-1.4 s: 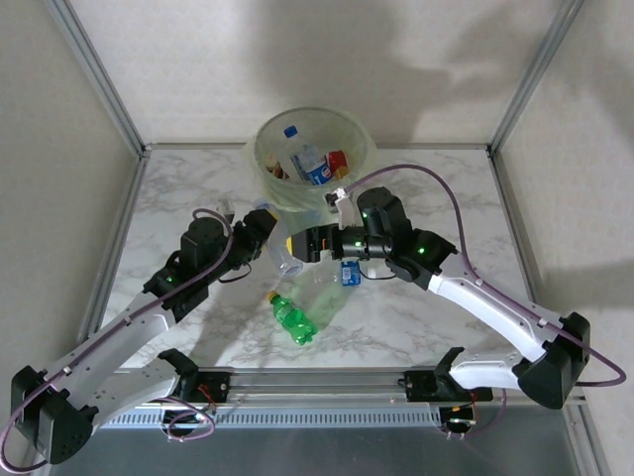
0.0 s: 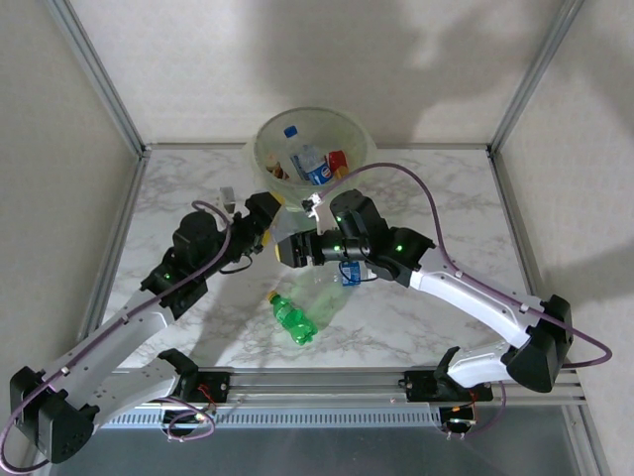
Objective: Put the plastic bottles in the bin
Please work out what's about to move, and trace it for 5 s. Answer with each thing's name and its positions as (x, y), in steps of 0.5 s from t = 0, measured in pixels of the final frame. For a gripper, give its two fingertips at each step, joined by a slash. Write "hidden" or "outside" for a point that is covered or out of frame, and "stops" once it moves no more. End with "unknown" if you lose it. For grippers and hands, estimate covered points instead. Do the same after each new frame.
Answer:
clear unlabeled plastic bottle: (284, 232) (288, 227) (291, 223) (291, 221) (283, 214) (290, 150) (297, 158) (303, 165) (308, 172) stops
robot's left gripper: (274, 221)/(281, 199) (267, 202)/(284, 183) (272, 206)/(287, 190) (272, 204)/(283, 191) (262, 197)/(271, 184) (259, 123)/(269, 110) (264, 121)/(279, 109) (264, 133)/(289, 119) (249, 118)/(275, 102) (203, 175)/(226, 155) (221, 222)/(241, 202)
robot's right gripper: (277, 251)/(294, 245) (288, 242)/(307, 234) (290, 244)/(308, 235) (287, 246)/(305, 235) (301, 230)/(337, 215) (377, 195)/(417, 201) (382, 199)/(421, 208) (378, 200)/(418, 208) (379, 199)/(418, 208) (333, 228)/(368, 224) (298, 304)/(330, 289)

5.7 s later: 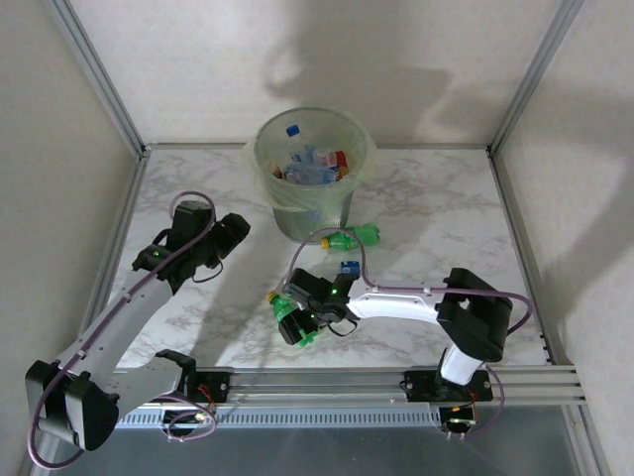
green bottle with yellow cap: (293, 318) (291, 318) (290, 307) (288, 288) (287, 273) (288, 272) (288, 271) (290, 269) (292, 238) (304, 197) (316, 157)
robot's left gripper: (225, 245)/(243, 226) (229, 249)/(246, 230) (230, 252)/(247, 233) (237, 255)/(254, 235) (264, 260)/(280, 243) (269, 254)/(278, 243) (272, 248)/(277, 240) (272, 243)/(277, 236) (274, 208)/(279, 201) (283, 118)/(288, 110) (296, 98)/(302, 90)
robot's right gripper: (289, 333)/(316, 316) (289, 337)/(311, 322) (289, 328)/(308, 315) (287, 307)/(306, 295) (282, 288)/(302, 278) (282, 288)/(301, 278) (283, 285)/(304, 275) (320, 235)/(355, 230) (408, 206)/(440, 222) (404, 212)/(435, 229) (403, 218)/(433, 234)

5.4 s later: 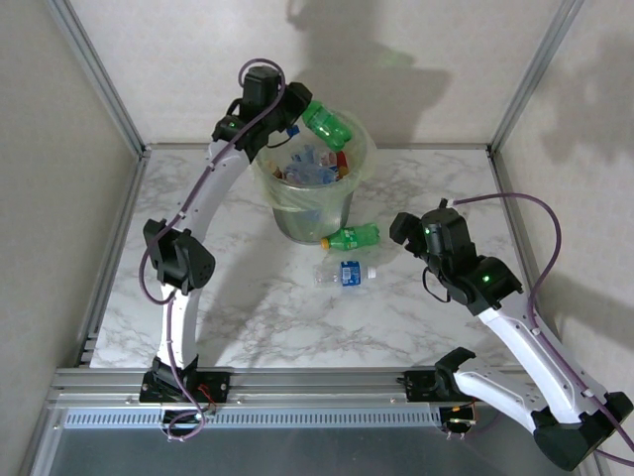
green bottle with yellow cap: (325, 124) (334, 138) (340, 147) stops
clear bottle with blue label and white cap: (344, 274) (344, 274) (344, 274) (344, 274) (344, 274) (344, 274) (344, 274) (344, 274) (334, 278) (325, 280) (321, 282)
robot's left gripper: (302, 103)/(308, 95) (297, 112)/(313, 95) (303, 95)/(310, 87) (340, 128)/(347, 122) (339, 133)/(350, 124) (310, 88)/(325, 72) (273, 177)/(287, 165) (268, 218)/(280, 206) (269, 219)/(280, 208) (269, 224)/(280, 213) (265, 231)/(275, 219)
robot's right gripper: (402, 221)/(432, 237) (402, 221)/(432, 237) (401, 221)/(430, 237) (401, 222)/(430, 236) (400, 222)/(430, 237) (382, 235)/(414, 249) (356, 251)/(386, 261) (341, 258)/(370, 261) (327, 274)/(356, 271) (315, 292)/(345, 285) (309, 295)/(334, 287)

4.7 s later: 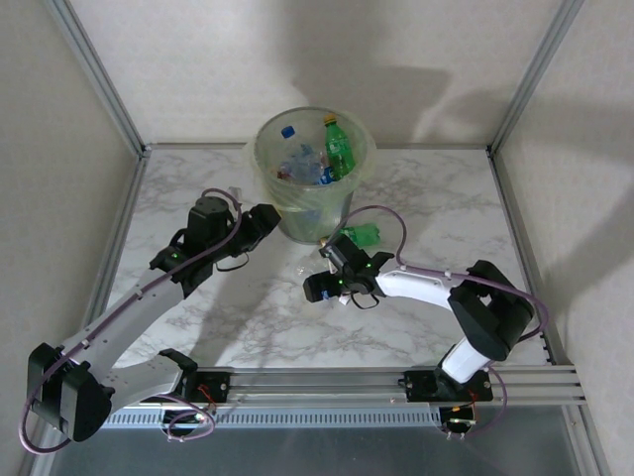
clear bottle with blue label and white cap: (322, 281) (320, 283) (314, 276) (307, 257) (300, 255) (297, 231) (294, 207) (296, 176) (314, 118) (316, 120) (321, 156)
robot's left gripper: (268, 226)/(279, 214) (263, 232)/(274, 219) (260, 239)/(273, 222) (278, 245)/(291, 230) (280, 240)/(293, 226) (282, 236)/(293, 223) (278, 227)/(288, 214) (272, 144)/(281, 131) (288, 106)/(297, 90) (293, 107)/(304, 92) (288, 120)/(307, 100)
robot's right gripper: (311, 291)/(340, 283) (310, 296)/(332, 289) (307, 287)/(327, 279) (296, 264)/(317, 257) (288, 266)/(309, 258) (289, 264)/(311, 255) (295, 225)/(333, 216) (361, 195)/(400, 202) (364, 206)/(402, 214) (368, 207)/(405, 216) (372, 205)/(409, 216)

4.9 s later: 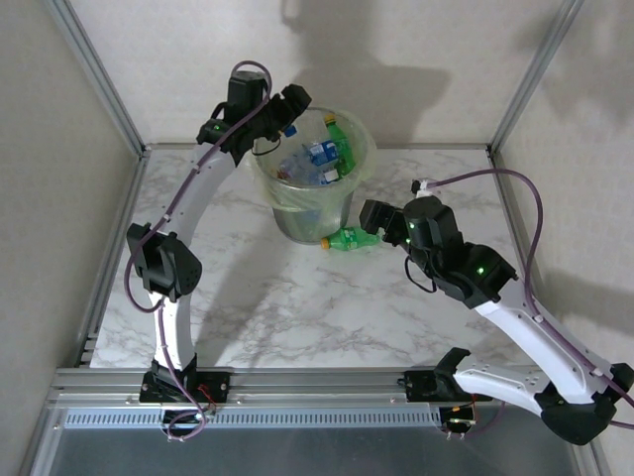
clear bottle with blue label and white cap: (320, 155) (324, 164) (320, 167) (319, 167) stops
green bottle with yellow cap: (353, 238) (353, 238) (353, 238) (353, 238) (353, 238) (353, 238) (353, 238) (353, 238) (355, 241) (359, 246) (375, 249)
robot's left gripper: (290, 120)/(308, 100) (288, 111)/(300, 99) (309, 114)/(321, 104) (323, 143)/(334, 135) (322, 151)/(336, 140) (270, 118)/(282, 104) (237, 160)/(246, 146) (242, 175)/(251, 161) (242, 177)/(251, 163) (241, 181)/(252, 166) (245, 191)/(268, 177)
robot's right gripper: (370, 206)/(408, 216) (372, 205)/(409, 216) (376, 206)/(413, 218) (393, 211)/(427, 228) (390, 223)/(422, 241) (380, 226)/(403, 251) (365, 222)/(381, 251) (359, 220)/(371, 248) (361, 230)/(371, 252) (370, 234)/(379, 252) (387, 232)/(399, 248)

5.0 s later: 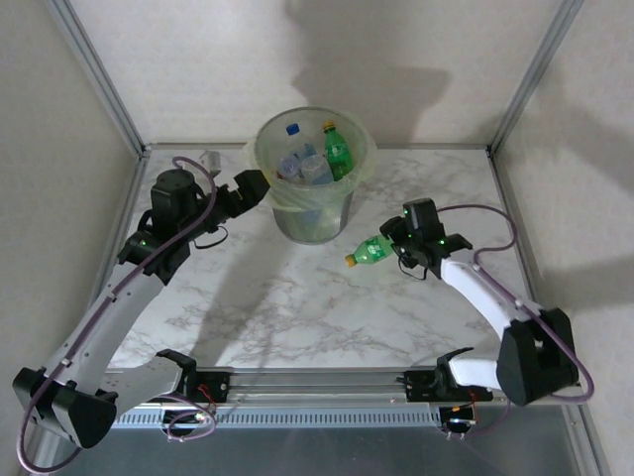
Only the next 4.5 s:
green bottle with yellow cap: (375, 249) (379, 231) (361, 219) (355, 211) (352, 208) (346, 206) (343, 204) (324, 151) (306, 97) (306, 126)
robot's left gripper: (245, 192)/(267, 177) (303, 191)/(331, 194) (335, 213)/(359, 222) (331, 195)/(343, 199) (342, 207)/(349, 211) (347, 211)/(353, 214) (350, 214)/(354, 216) (335, 190)/(344, 192) (296, 106)/(319, 111) (270, 108)/(302, 121)
robot's right gripper: (387, 232)/(399, 248) (389, 209)/(404, 220) (370, 195)/(382, 200) (362, 189)/(370, 189) (358, 186)/(363, 185) (352, 184)/(357, 183) (351, 182)/(356, 181) (371, 166)/(389, 177) (393, 178)/(416, 198) (399, 184)/(422, 204)

